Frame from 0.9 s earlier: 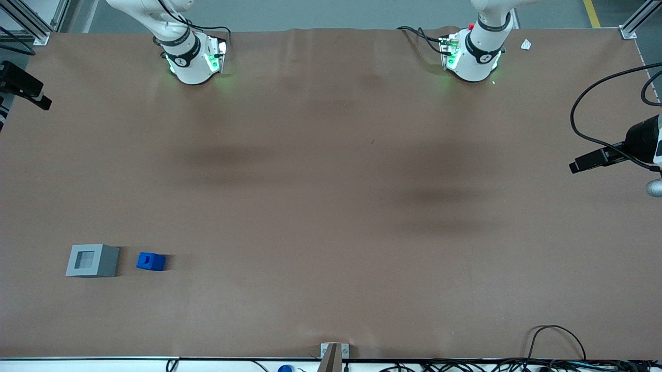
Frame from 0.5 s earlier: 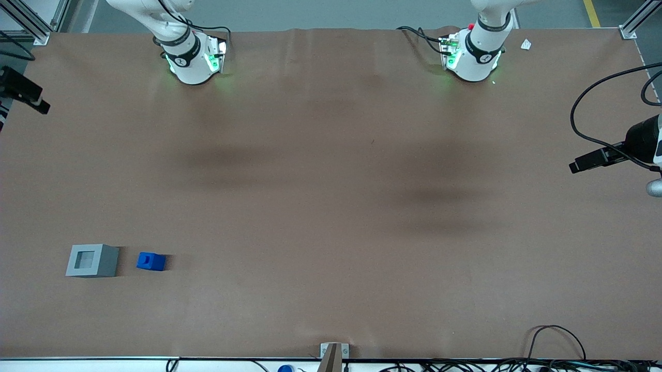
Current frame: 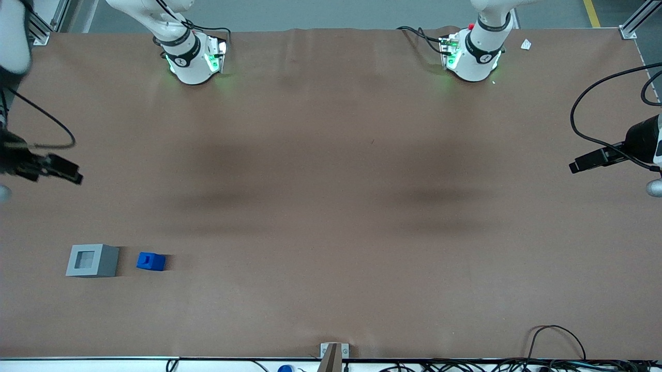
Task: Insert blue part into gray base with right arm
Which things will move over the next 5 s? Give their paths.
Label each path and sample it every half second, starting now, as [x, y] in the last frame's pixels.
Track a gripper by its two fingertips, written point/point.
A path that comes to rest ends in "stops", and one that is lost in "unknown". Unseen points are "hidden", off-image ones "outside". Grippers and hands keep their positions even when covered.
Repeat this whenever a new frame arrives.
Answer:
blue part: [151, 261] [151, 261] [151, 261] [151, 261] [151, 261] [150, 260] [145, 257] [130, 254] [96, 254] [76, 255] [80, 257]
gripper: [42, 179]/[81, 182] [92, 229]/[125, 232] [126, 251]/[154, 255] [131, 259]/[159, 263] [134, 263]/[158, 266] [138, 263]/[157, 266] [140, 264]/[155, 266] [113, 256]/[130, 257] [74, 254]/[91, 254] [60, 260]/[77, 260] [67, 261]/[84, 261]

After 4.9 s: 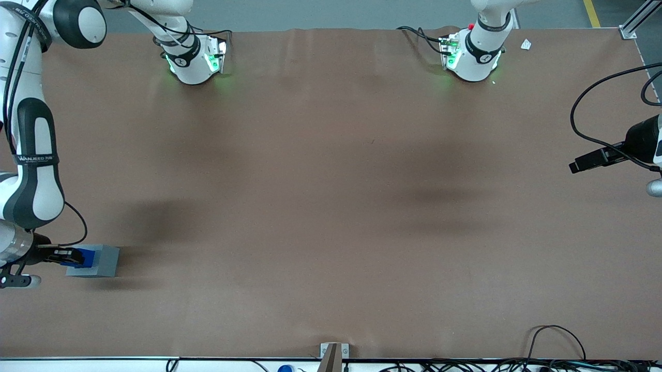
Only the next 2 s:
gripper: [66, 261]/[83, 261] [69, 261]/[86, 261] [40, 253]/[72, 252] [15, 201]/[55, 200] [21, 134]/[63, 133]

